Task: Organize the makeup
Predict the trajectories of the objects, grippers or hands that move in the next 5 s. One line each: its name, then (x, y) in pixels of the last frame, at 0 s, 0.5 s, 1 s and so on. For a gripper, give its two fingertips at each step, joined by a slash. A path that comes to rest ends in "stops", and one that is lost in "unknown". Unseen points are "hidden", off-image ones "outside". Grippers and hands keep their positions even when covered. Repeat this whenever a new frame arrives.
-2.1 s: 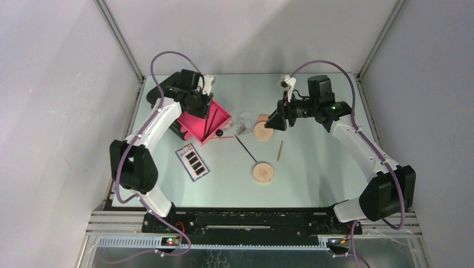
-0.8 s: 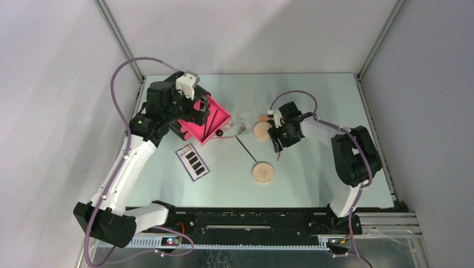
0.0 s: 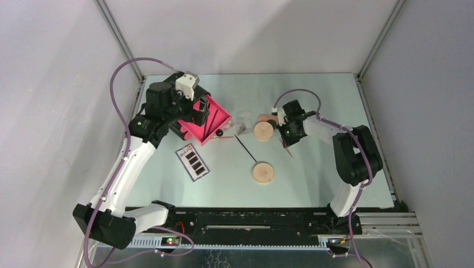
peach makeup stick: (286, 148) (279, 131) (260, 126) (257, 126) (254, 127) (238, 121) (211, 112) (205, 115) (209, 119) stops
robot's left gripper: (189, 102)/(209, 112) (208, 102)/(224, 113) (241, 105)/(249, 111) (250, 108)/(254, 111) (254, 110)/(254, 110) (242, 113)/(242, 113) (210, 99)/(210, 99) (207, 103)/(207, 103) (202, 102)/(207, 104) (188, 99)/(207, 108) (176, 93)/(199, 101)
robot's right gripper: (285, 146)/(285, 146) (276, 126)/(276, 126) (256, 118)/(256, 118) (252, 119)/(252, 119) (252, 120)/(252, 120) (258, 121)/(260, 117) (268, 124)/(271, 119) (269, 128)/(272, 122) (270, 128)/(274, 122) (256, 140)/(262, 133) (251, 155)/(256, 147)

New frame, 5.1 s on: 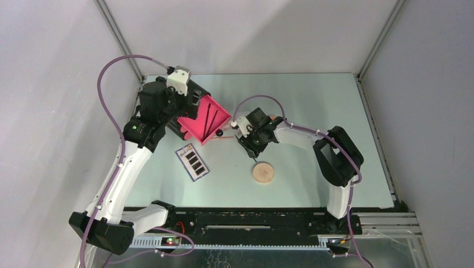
thin black makeup brush: (246, 149) (247, 148) (248, 144) (260, 120) (258, 99) (253, 96) (243, 96) (220, 103) (200, 117) (202, 121) (206, 123)
thin pink makeup brush: (223, 138) (223, 138) (215, 144) (206, 151) stops
robot's left gripper: (176, 93)/(199, 102) (175, 93)/(199, 101) (175, 93)/(198, 101) (181, 93)/(203, 102) (217, 93)/(232, 101) (250, 92)/(256, 97) (258, 94)/(258, 94) (229, 101)/(229, 101) (203, 114)/(203, 114) (203, 117)/(205, 118) (200, 115)/(209, 118)
robot's right gripper: (250, 156)/(255, 149) (251, 156)/(254, 152) (257, 151)/(257, 151) (270, 128)/(270, 128) (267, 107)/(267, 107) (259, 105)/(259, 105) (257, 107)/(257, 106) (266, 117)/(271, 109) (271, 127)/(277, 117) stops

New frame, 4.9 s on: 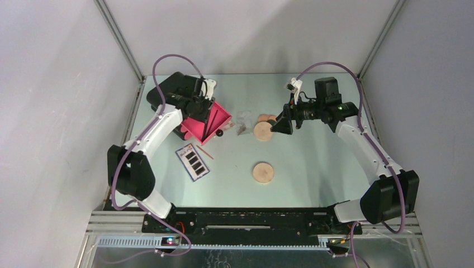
robot's left gripper: (200, 116)/(208, 119) (197, 115)/(211, 128) (225, 143)/(226, 163) (221, 152)/(215, 168) (219, 151)/(212, 164) (218, 149)/(212, 158) (218, 149)/(212, 159) (216, 152)/(210, 161) (214, 153)/(210, 160) (211, 157)/(209, 159) (219, 158)/(219, 158)

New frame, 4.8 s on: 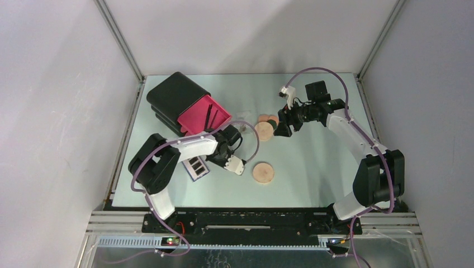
thin pink makeup brush: hidden (222, 155) (228, 137) hidden (202, 108) (202, 114) (203, 121) hidden hidden (203, 121) (203, 119)
robot's left gripper: (213, 158)/(213, 158) (227, 159)/(227, 159) (234, 136)/(234, 136) (210, 101)/(210, 101) (205, 98)/(205, 98) (204, 104)/(205, 105) (201, 103)/(208, 107) (227, 126)/(233, 140) (232, 135)/(229, 151) (228, 126)/(223, 139) (224, 126)/(220, 136)

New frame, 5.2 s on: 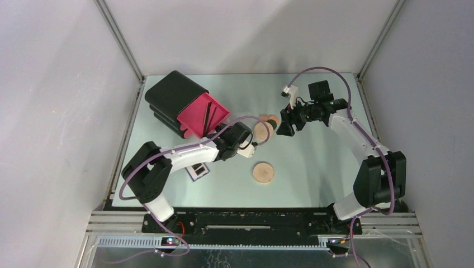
peach makeup stick: (207, 118) (205, 115) (196, 107) hidden hidden hidden hidden hidden hidden hidden hidden
thin black makeup brush: (206, 120) (203, 117) (195, 109) hidden hidden hidden hidden hidden hidden hidden hidden
thin pink makeup brush: (203, 118) (201, 116) (193, 108) hidden hidden hidden hidden hidden hidden hidden hidden
black organizer with pink drawers: (186, 106) (184, 104) (180, 102) (178, 101) stops
robot's left gripper: (222, 124)/(218, 134) (216, 122)/(213, 131) (206, 113)/(205, 120) (197, 107)/(196, 115) (192, 103)/(192, 116) (197, 104)/(197, 120) (202, 112)/(200, 128) (198, 111)/(196, 125) (196, 114)/(195, 117) (211, 121)/(210, 127) (202, 113)/(199, 126)

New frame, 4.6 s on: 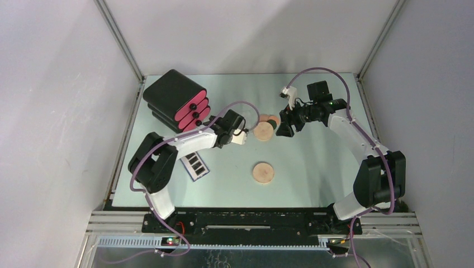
black organizer with pink drawers: (176, 101) (176, 101) (176, 101) (177, 102) (184, 105) (188, 107) stops
robot's left gripper: (211, 119)/(208, 129) (199, 113)/(196, 126) (196, 112)/(194, 120) (200, 115)/(199, 121) (217, 125)/(216, 131) (221, 126)/(220, 132) (225, 123)/(224, 133) (225, 115)/(229, 134) (207, 125)/(217, 139) (208, 135)/(213, 141) (209, 136)/(211, 137)

